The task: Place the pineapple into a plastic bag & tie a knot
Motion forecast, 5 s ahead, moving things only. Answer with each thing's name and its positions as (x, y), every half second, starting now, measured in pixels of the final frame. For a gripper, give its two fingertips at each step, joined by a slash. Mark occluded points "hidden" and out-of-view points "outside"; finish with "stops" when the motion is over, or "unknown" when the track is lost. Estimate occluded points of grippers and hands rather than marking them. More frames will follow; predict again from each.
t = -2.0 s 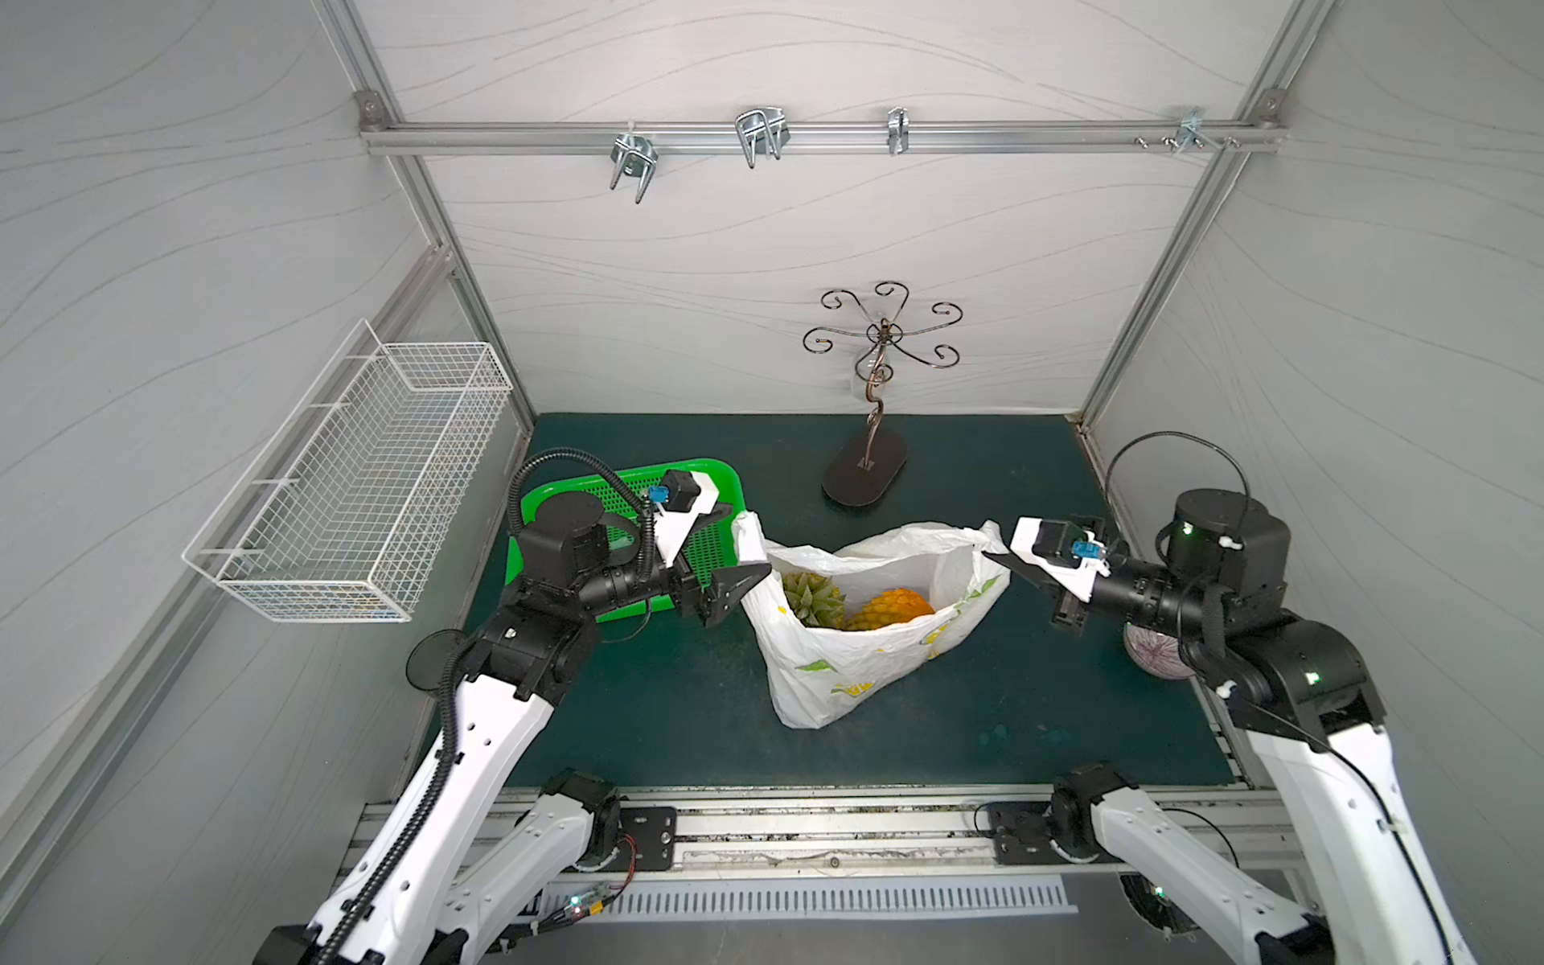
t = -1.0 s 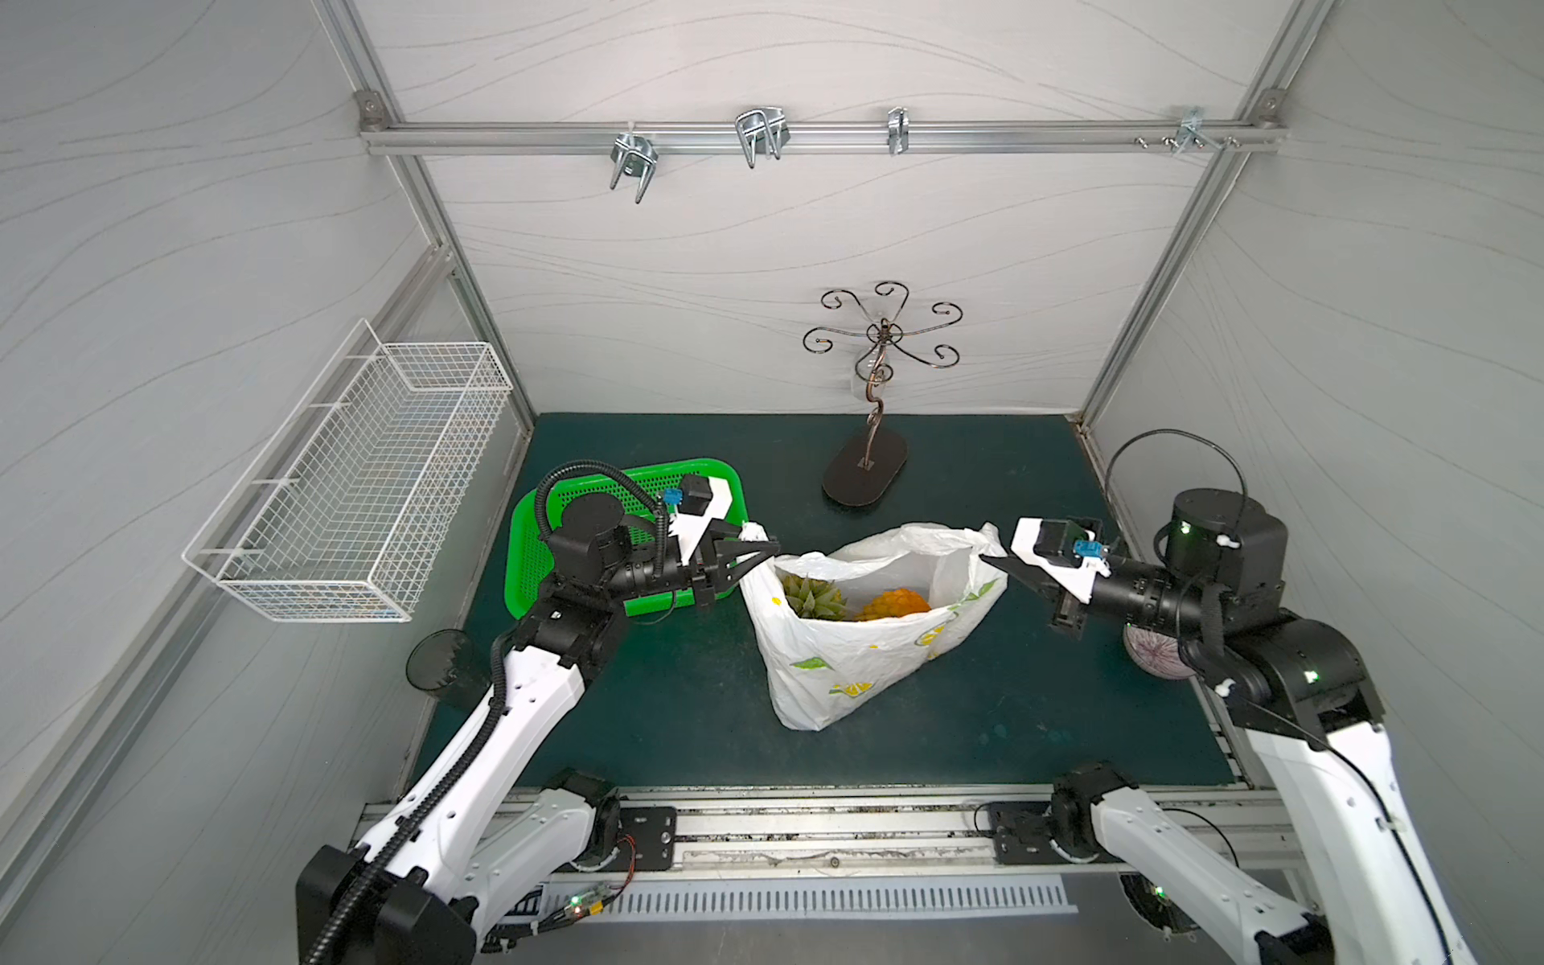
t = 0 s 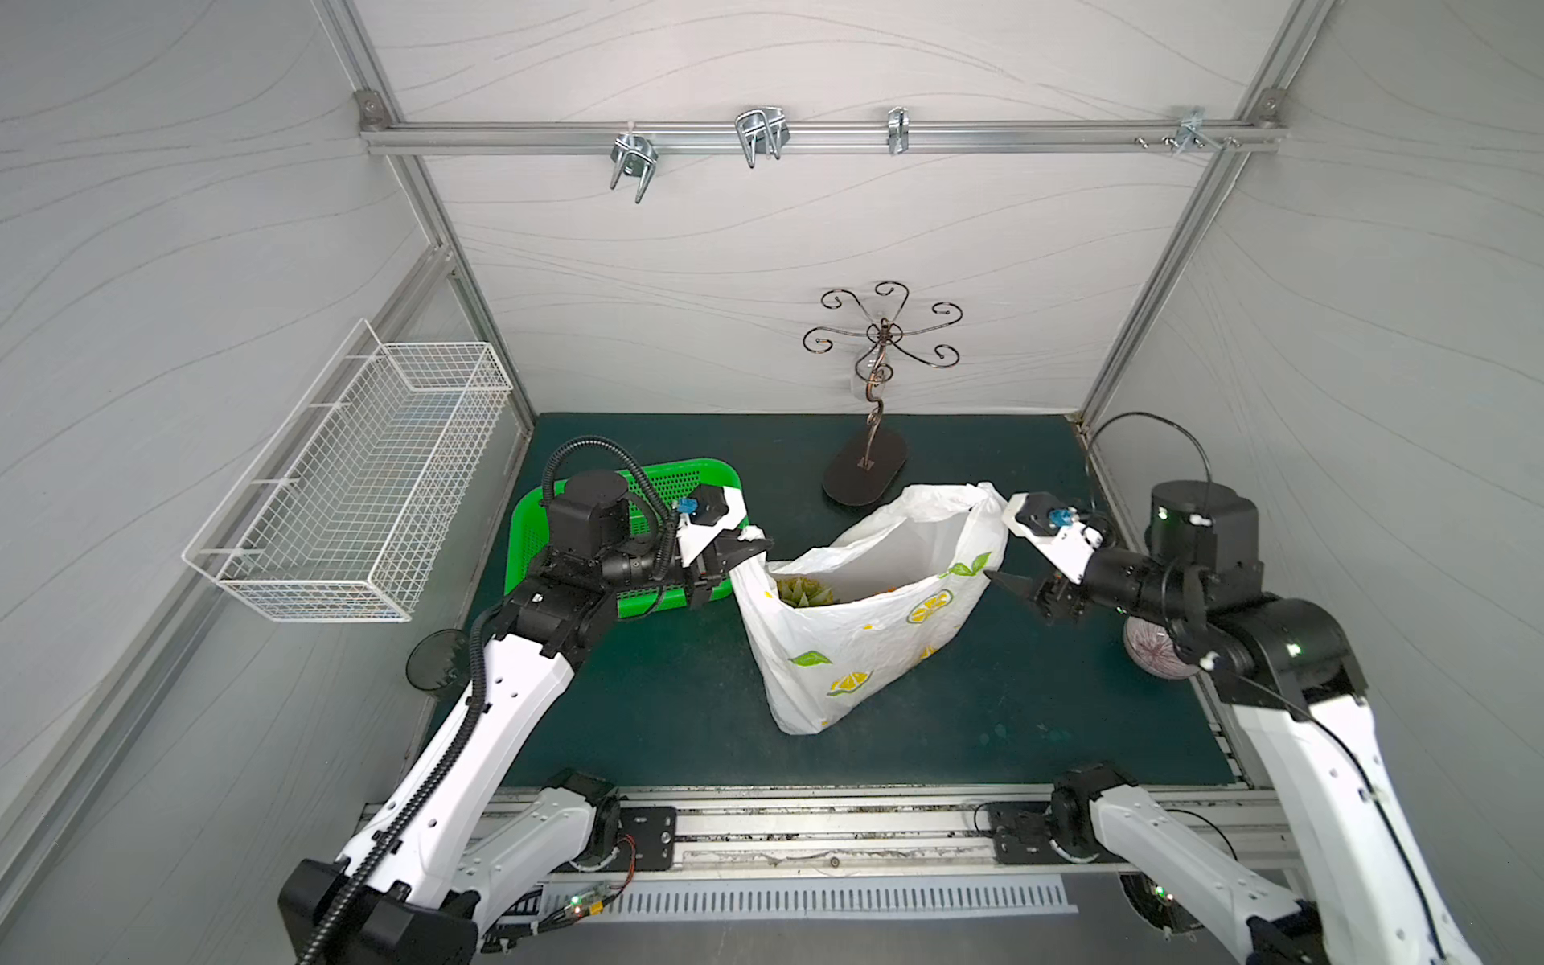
white plastic bag with lemon print: (864, 606) (838, 616) (826, 622) (826, 625) (827, 629) (827, 630) (829, 624) (824, 588) (815, 598) (808, 614) (804, 619)
pineapple: (859, 610) (847, 616) (836, 622) (829, 625) (827, 629) (827, 630) (829, 628) hidden (830, 593) (827, 602) (827, 608)
robot's left gripper: (770, 541)/(770, 541) (768, 501)/(768, 501) (789, 497)/(790, 497) (793, 521)/(793, 521) (795, 531)/(795, 531) (796, 533)/(797, 533) (795, 528)/(795, 529) (788, 457)/(788, 457) (791, 485)/(791, 485) (809, 532)/(809, 533) (833, 548)/(833, 548)
robot's right gripper: (985, 571)/(1015, 519) (947, 555)/(948, 554) (905, 612)/(909, 580) (970, 635)/(991, 555) (895, 634)/(891, 550) (880, 626)/(868, 547) (877, 579)/(877, 577) (886, 470)/(887, 469) (876, 511)/(877, 510) (845, 574)/(845, 573) (812, 599)/(812, 597)

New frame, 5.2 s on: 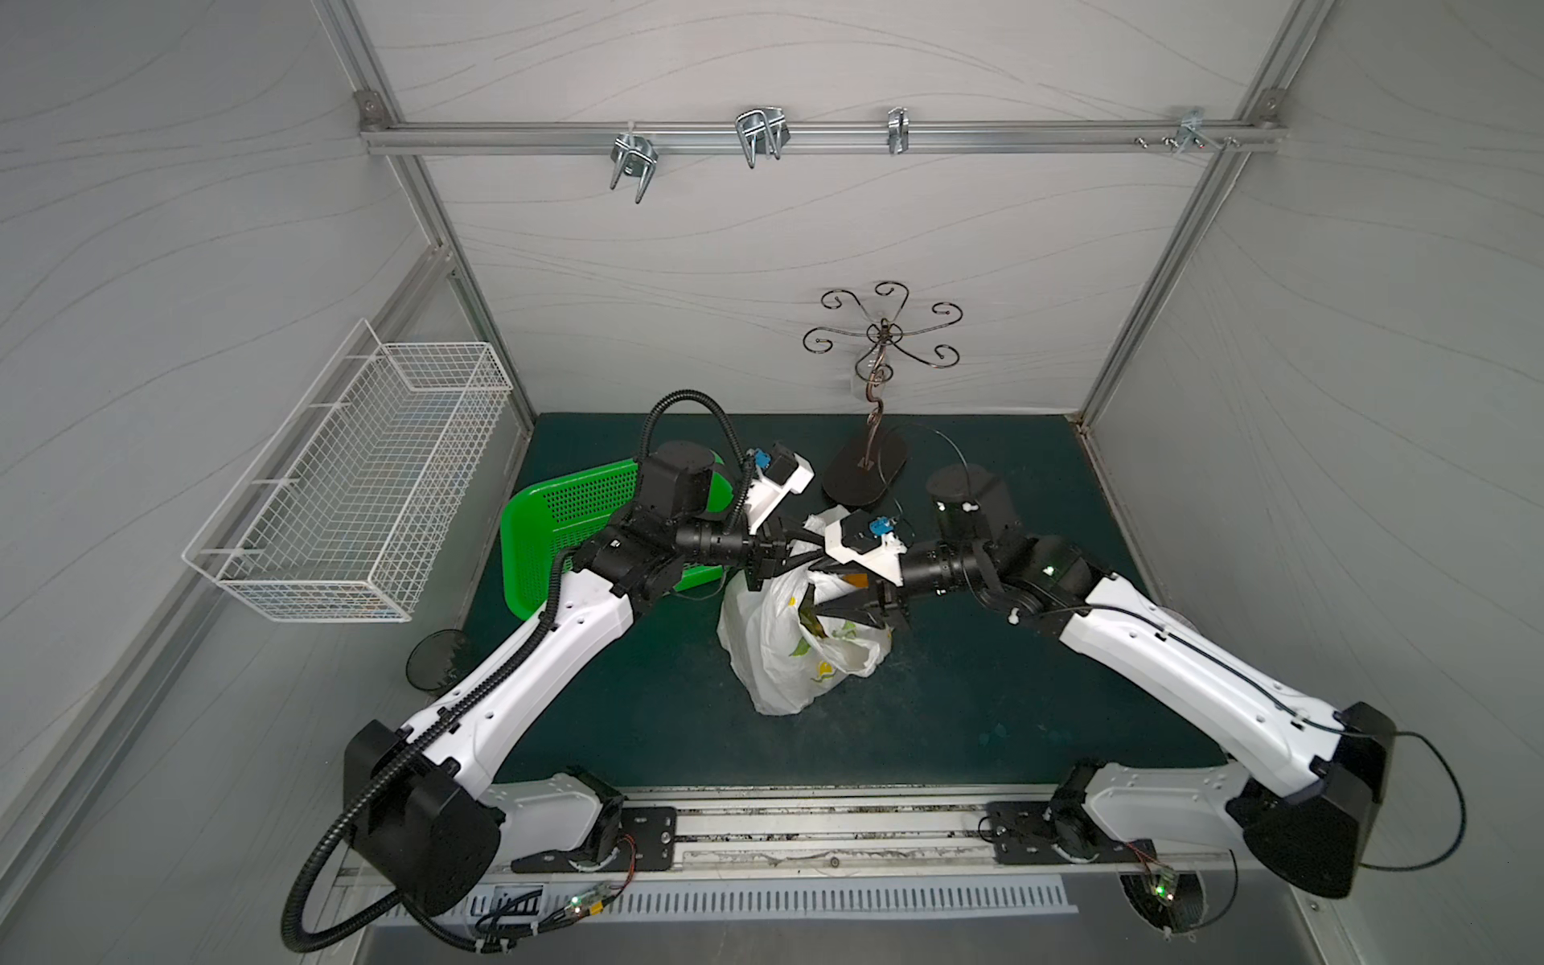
robot's left gripper: (835, 548)/(835, 548) (835, 550)/(835, 551) (836, 550)/(836, 550) (836, 550)/(836, 550) (830, 548)/(835, 568) (819, 569)/(820, 575) (819, 573)/(819, 573) (818, 569)/(820, 576) (786, 558)/(800, 600) (881, 585)/(897, 649) (893, 567)/(928, 646)
robot's right gripper: (812, 611)/(811, 574) (869, 539)/(879, 494) (809, 543)/(820, 520) (809, 536)/(813, 529) (810, 529)/(810, 528) (809, 530)/(810, 529) (796, 544)/(810, 521) (793, 541)/(793, 540) (792, 534)/(793, 533) stops

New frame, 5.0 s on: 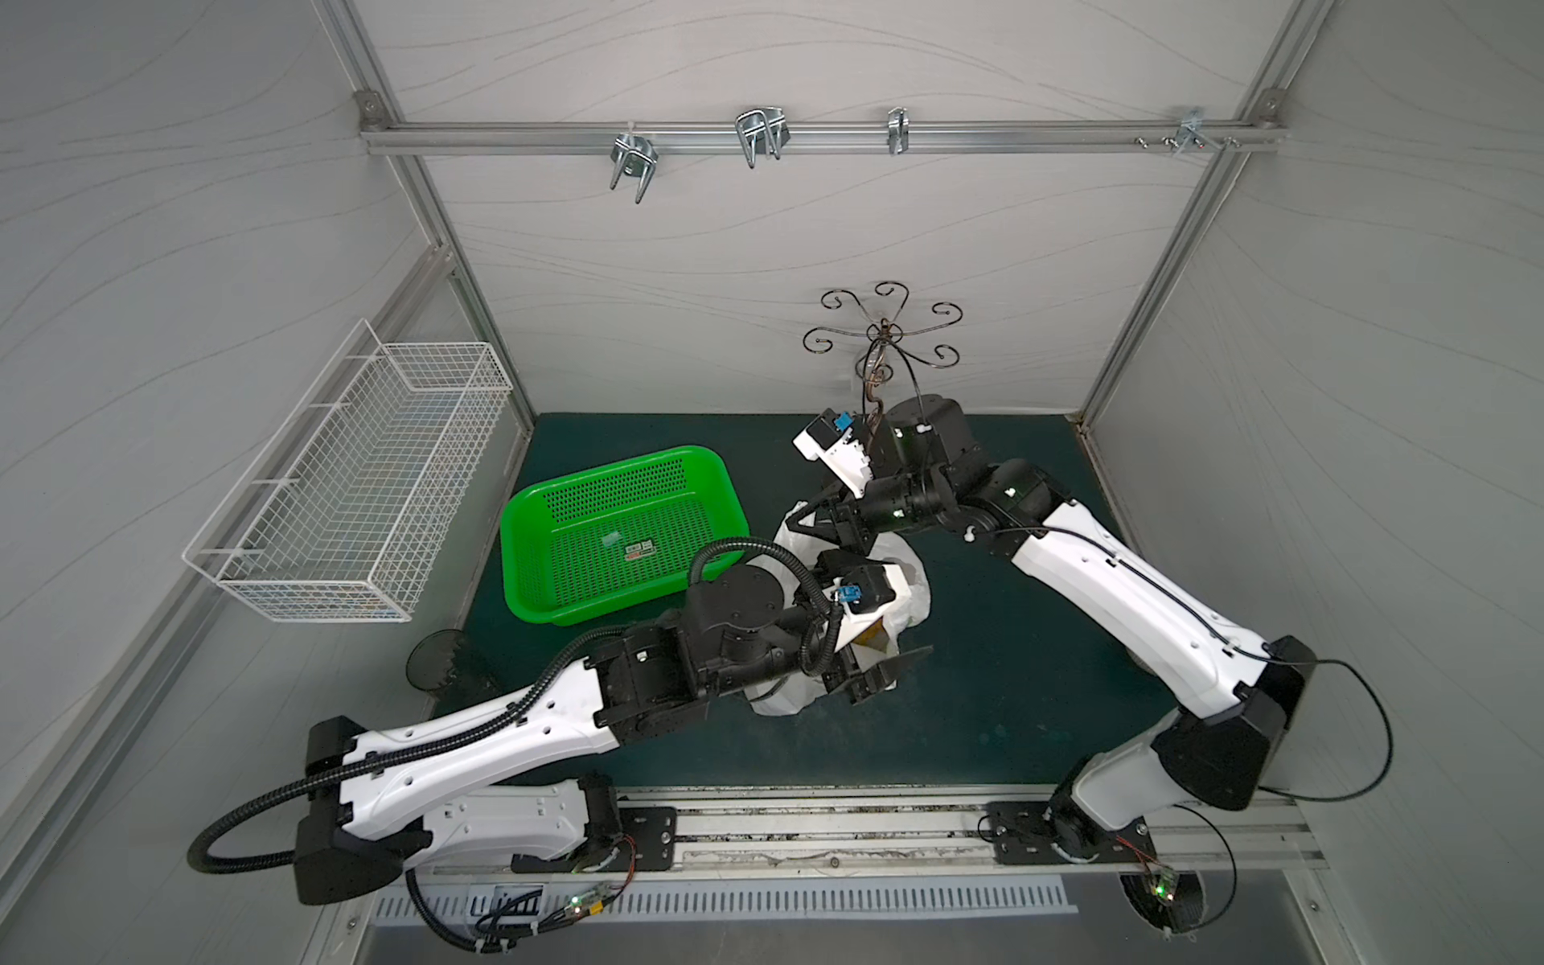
robot's left gripper: (893, 567)/(928, 646) (881, 555)/(925, 616) (880, 574)/(901, 604) (870, 594)/(870, 595) (840, 594)/(840, 594) (803, 585)/(804, 585) (807, 593)/(807, 593) stops
robot's right gripper: (787, 525)/(788, 524) (787, 523)/(787, 522) (785, 524)/(786, 523) (787, 528)/(788, 527) (802, 534)/(802, 533) (811, 537)/(811, 536) (814, 568)/(815, 567) (832, 632)/(832, 631) (842, 645)/(842, 644) (866, 648)/(867, 647) (850, 665)/(850, 664)

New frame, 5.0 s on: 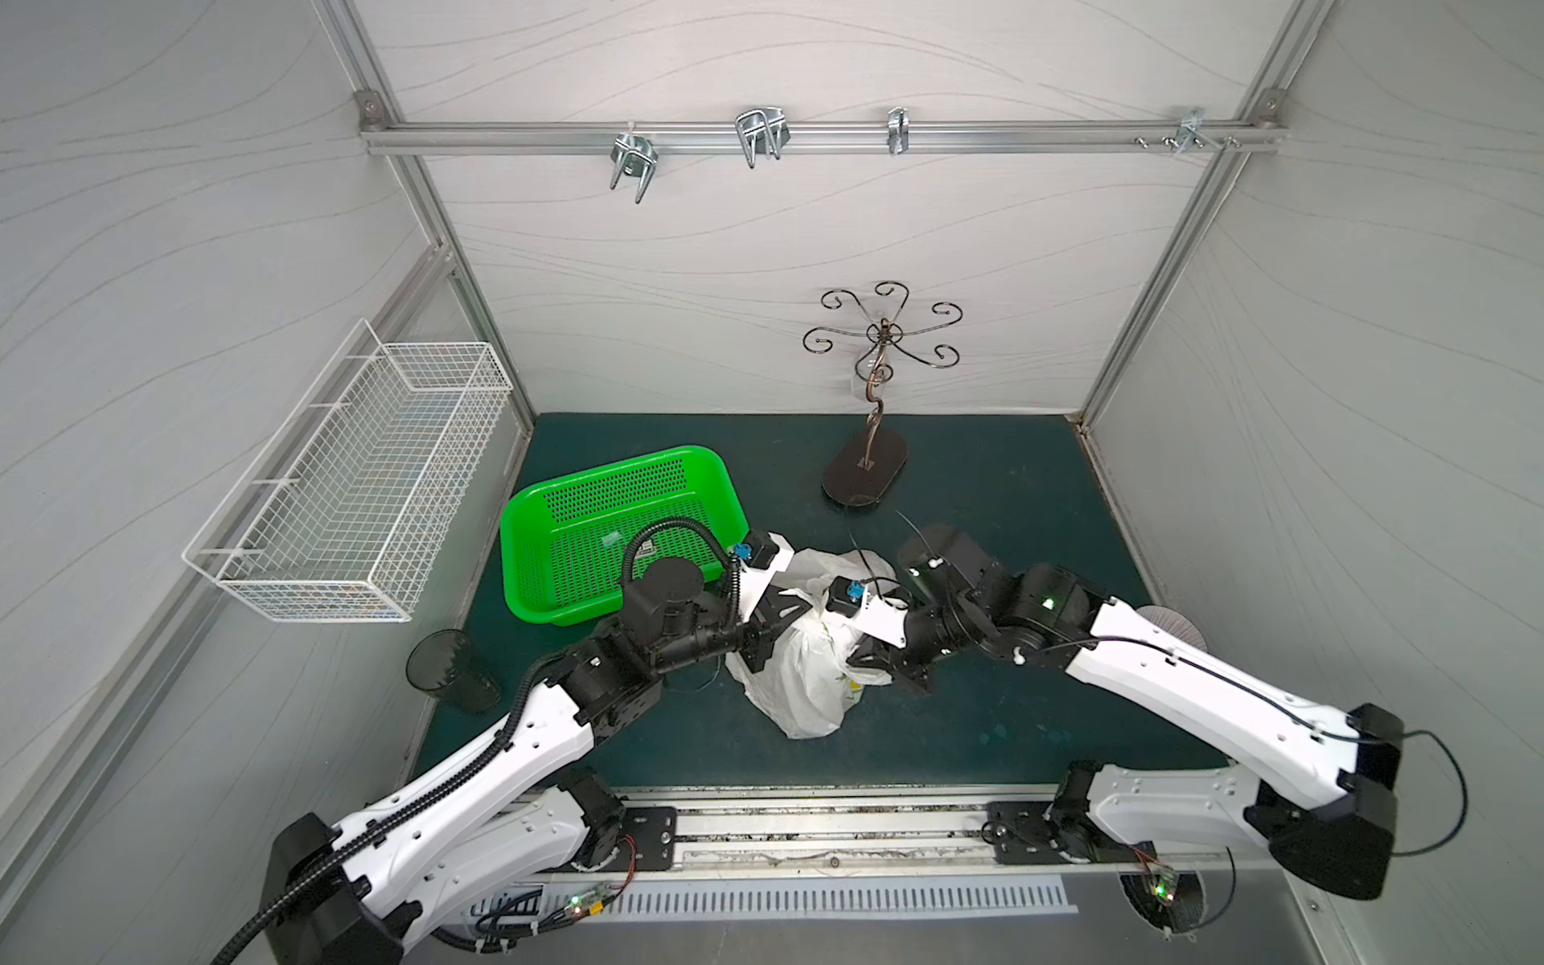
robot's left gripper: (811, 596)/(811, 596) (802, 595)/(802, 595) (776, 616)/(790, 634) (760, 561)/(799, 590) (766, 578)/(807, 601) (787, 569)/(810, 578) (795, 571)/(809, 577) (804, 577)/(804, 577) stops
robot's right gripper: (850, 665)/(850, 664) (818, 615)/(818, 614) (799, 595)/(799, 594) (804, 592)/(805, 591) (804, 594)/(805, 594) (806, 595)/(807, 594) (809, 594)/(810, 593) (812, 609)/(831, 589) (864, 580)/(885, 570) (836, 562)/(863, 592) (817, 563)/(839, 599)

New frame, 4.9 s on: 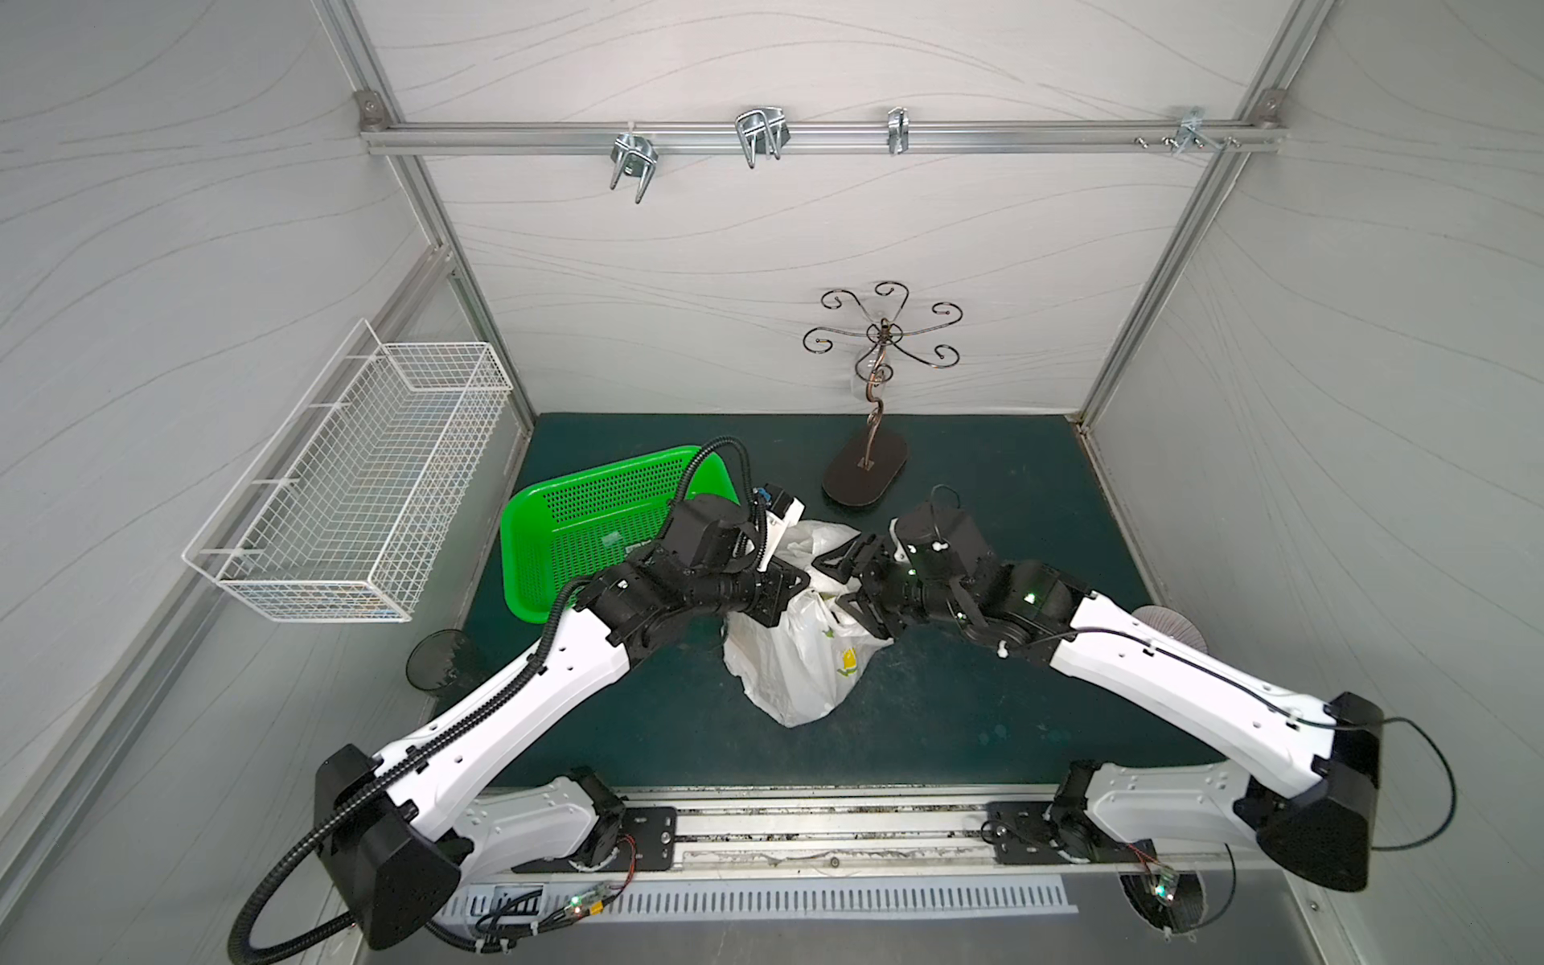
white plastic bag with lemon print: (806, 622) (806, 622) (806, 622) (804, 625) (807, 627) (827, 636) (854, 635) (867, 629) (860, 630) (851, 635) (849, 637)
robot's left gripper: (808, 579)/(809, 580) (809, 581)/(809, 581) (811, 583)/(812, 583) (816, 596)/(819, 599) (801, 594)/(819, 617) (782, 614)/(804, 633) (827, 638)/(844, 656) (851, 645)/(855, 650) (860, 651)/(860, 651) (787, 592)/(792, 598) (817, 591)/(827, 606)
robot's right gripper: (817, 561)/(839, 598) (803, 554)/(822, 588) (796, 557)/(811, 582) (804, 571)/(811, 582) (815, 577)/(816, 579) (839, 583)/(840, 585) (850, 578)/(850, 579) (846, 576)/(847, 577) (840, 571)/(840, 573) (841, 580)/(841, 580) (841, 586)/(842, 588)

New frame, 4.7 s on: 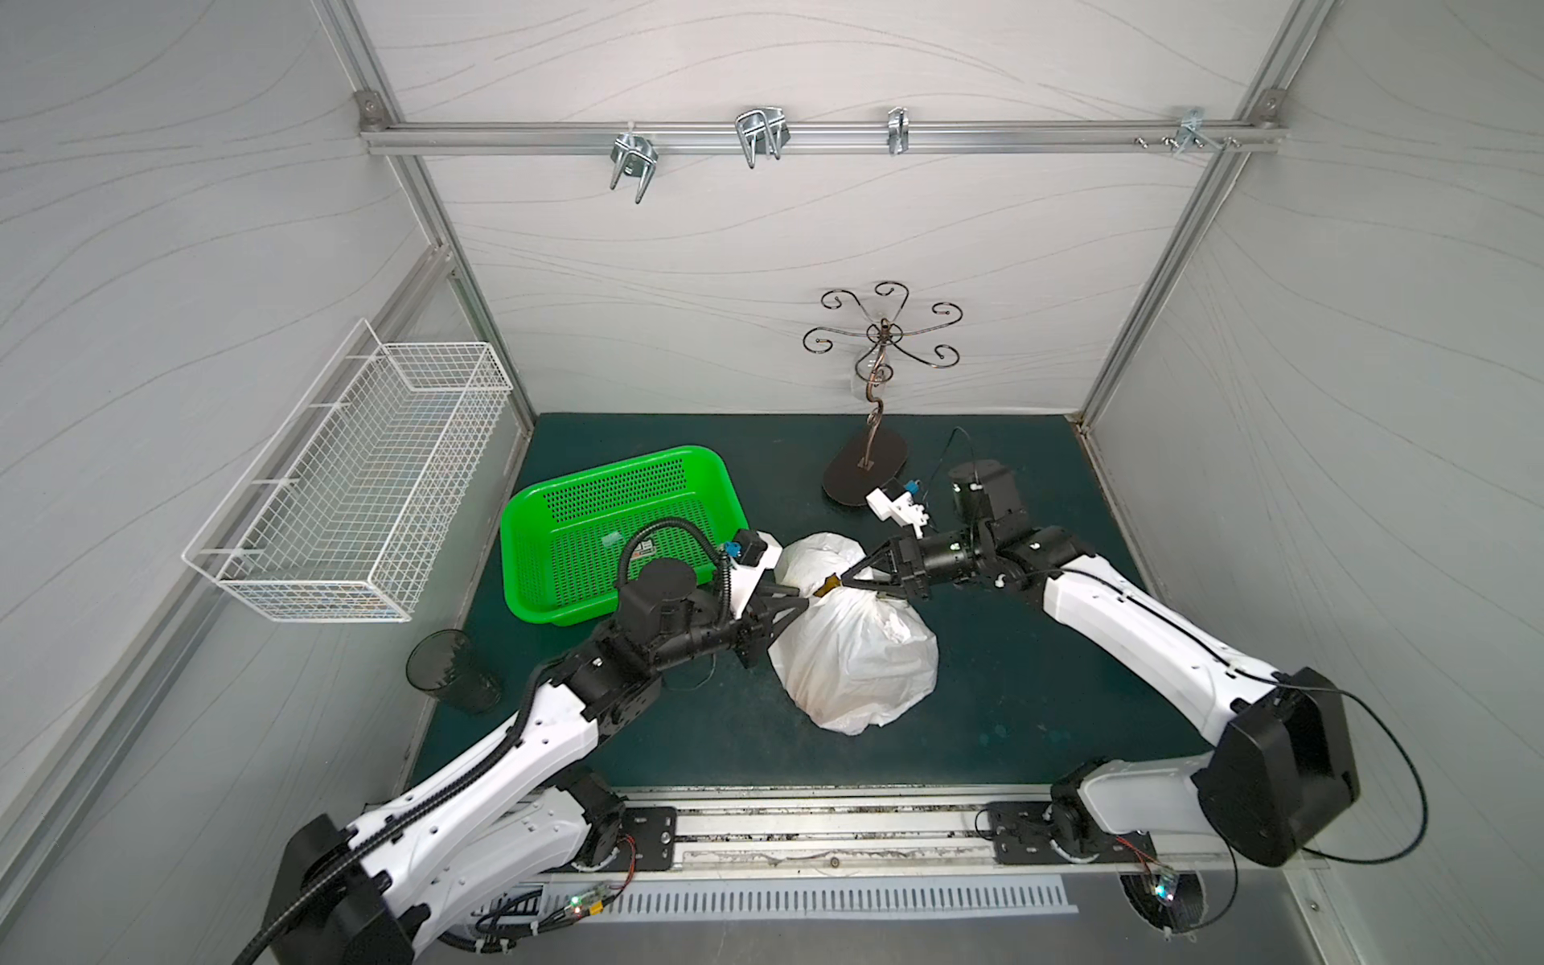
robot's left gripper: (800, 593)/(808, 603) (825, 598)/(830, 607) (848, 616)/(849, 618) (843, 612)/(847, 617) (808, 607)/(811, 612) (810, 586)/(816, 593) (824, 575)/(830, 581) (810, 568)/(822, 578) (822, 610)/(825, 614) (826, 616)/(829, 620) (823, 617)/(834, 634)
robot's right gripper: (842, 583)/(842, 583) (835, 587)/(839, 592) (817, 591)/(827, 600) (821, 593)/(821, 594) (831, 592)/(832, 592) (830, 598)/(833, 601) (821, 611)/(828, 617) (828, 611)/(828, 612) stops

